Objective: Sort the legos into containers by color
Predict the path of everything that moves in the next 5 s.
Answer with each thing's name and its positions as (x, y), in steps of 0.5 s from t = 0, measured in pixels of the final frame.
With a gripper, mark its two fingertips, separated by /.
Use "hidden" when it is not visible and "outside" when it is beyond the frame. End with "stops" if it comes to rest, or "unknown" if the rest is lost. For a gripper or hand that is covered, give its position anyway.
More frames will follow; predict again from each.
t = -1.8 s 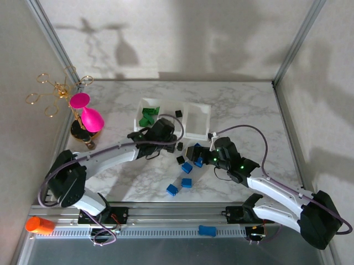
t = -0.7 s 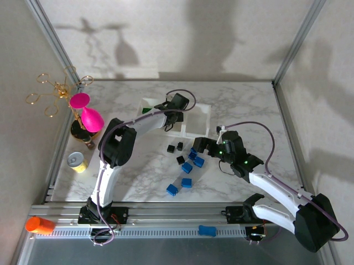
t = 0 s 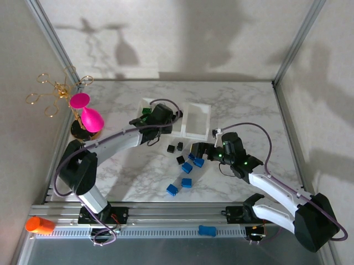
robot's left gripper: (159, 124)/(168, 123) (163, 143)/(174, 144) (164, 147)/(175, 148) (167, 147)/(176, 149) (169, 147)/(175, 148) (166, 143)/(172, 144) (167, 123)/(173, 123) (168, 115)/(174, 115) (168, 115)/(176, 114) (166, 112)/(174, 111) (167, 134)/(177, 134)
robot's right gripper: (192, 147)/(206, 149) (191, 154)/(205, 155) (190, 156)/(204, 157) (190, 156)/(204, 157) (190, 155)/(204, 157) (190, 152)/(204, 154) (193, 143)/(207, 146) (192, 141)/(206, 144) (192, 141)/(206, 144) (194, 141)/(208, 143) (198, 148)/(213, 151)

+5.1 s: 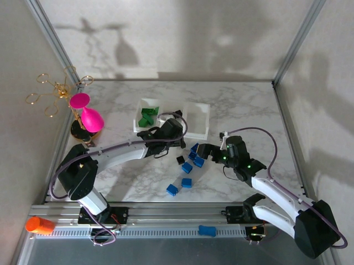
black lego brick: (183, 144) hidden hidden hidden hidden hidden hidden hidden hidden hidden (171, 112)
robot's left gripper: (168, 136)/(179, 135) (178, 145)/(189, 144) (179, 144)/(188, 143) (180, 143)/(185, 142) (178, 143)/(182, 142) (172, 127)/(177, 127) (168, 113)/(172, 113) (168, 111)/(174, 110) (163, 109)/(172, 108) (168, 137)/(179, 136) (173, 153)/(185, 152)
robot's right gripper: (199, 148)/(213, 152) (202, 147)/(216, 151) (204, 146)/(218, 151) (204, 146)/(218, 151) (203, 147)/(217, 150) (200, 144)/(213, 147) (198, 140)/(211, 143) (198, 139)/(210, 143) (198, 141)/(211, 144) (200, 149)/(213, 153) (201, 150)/(213, 154)

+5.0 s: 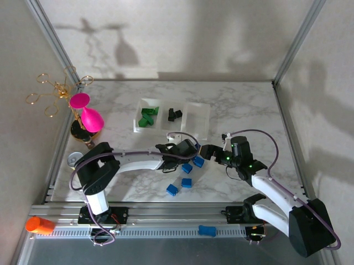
robot's left gripper: (173, 153)/(185, 153) (175, 158)/(184, 158) (176, 157)/(183, 157) (169, 138)/(176, 137) (164, 112)/(170, 111) (165, 110)/(172, 110) (164, 110)/(173, 109) (151, 133)/(166, 131) (140, 145)/(159, 143) (136, 150)/(154, 147) (135, 151)/(153, 147)
robot's right gripper: (201, 150)/(213, 154) (201, 150)/(213, 154) (200, 150)/(213, 154) (195, 150)/(209, 153) (189, 148)/(203, 150) (190, 147)/(204, 150) (190, 146)/(205, 148) (185, 164)/(202, 163) (178, 168)/(193, 170) (173, 164)/(185, 163) (174, 167)/(184, 165)

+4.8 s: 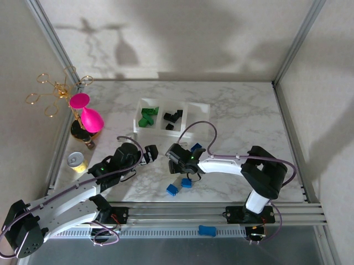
robot's left gripper: (136, 151)/(154, 147) (135, 151)/(153, 147) (138, 146)/(155, 142) (145, 139)/(163, 136) (148, 137)/(165, 133) (149, 133)/(166, 129) (152, 141)/(169, 138) (153, 148)/(170, 145) (151, 149)/(168, 145) stops
robot's right gripper: (174, 167)/(186, 165) (175, 166)/(183, 164) (179, 150)/(187, 149) (191, 120)/(200, 120) (191, 119)/(200, 119) (190, 114)/(200, 113) (191, 132)/(203, 131) (194, 158)/(207, 156) (187, 164)/(200, 161) (190, 166)/(199, 164) (193, 164)/(198, 163)

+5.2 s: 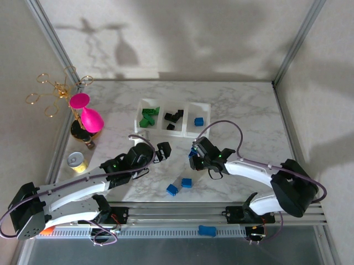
robot's left gripper: (149, 148)/(167, 144) (152, 140)/(171, 137) (151, 135)/(170, 130) (150, 133)/(168, 128) (153, 134)/(171, 130) (153, 142)/(171, 138) (150, 145)/(167, 141) (149, 146)/(166, 142) (149, 146)/(166, 142) (149, 138)/(166, 133) (145, 135)/(163, 130)
robot's right gripper: (193, 162)/(199, 161) (193, 136)/(199, 136) (196, 119)/(202, 119) (193, 118)/(201, 117) (193, 121)/(202, 121) (190, 150)/(201, 150) (188, 155)/(200, 156) (191, 154)/(198, 154) (191, 150)/(198, 151) (192, 122)/(199, 122) (194, 113)/(201, 114)

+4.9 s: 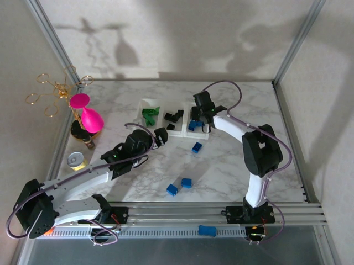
blue lego brick: (196, 148) (196, 148) (196, 148) hidden hidden hidden hidden hidden hidden hidden (191, 118)
robot's left gripper: (145, 135)/(163, 129) (145, 135)/(163, 130) (147, 135)/(164, 130) (150, 142)/(168, 138) (150, 144)/(167, 140) (149, 144)/(166, 140) (148, 144)/(166, 141) (145, 135)/(163, 130) (144, 133)/(162, 128) (143, 133)/(160, 128) (149, 147)/(166, 144)
robot's right gripper: (194, 114)/(202, 114) (192, 109)/(201, 109) (191, 119)/(202, 120) (190, 148)/(203, 150) (191, 148)/(201, 150) (193, 148)/(200, 149) (194, 143)/(200, 144) (193, 122)/(199, 122) (191, 116)/(200, 116) (190, 124)/(200, 124) (185, 162)/(197, 160)

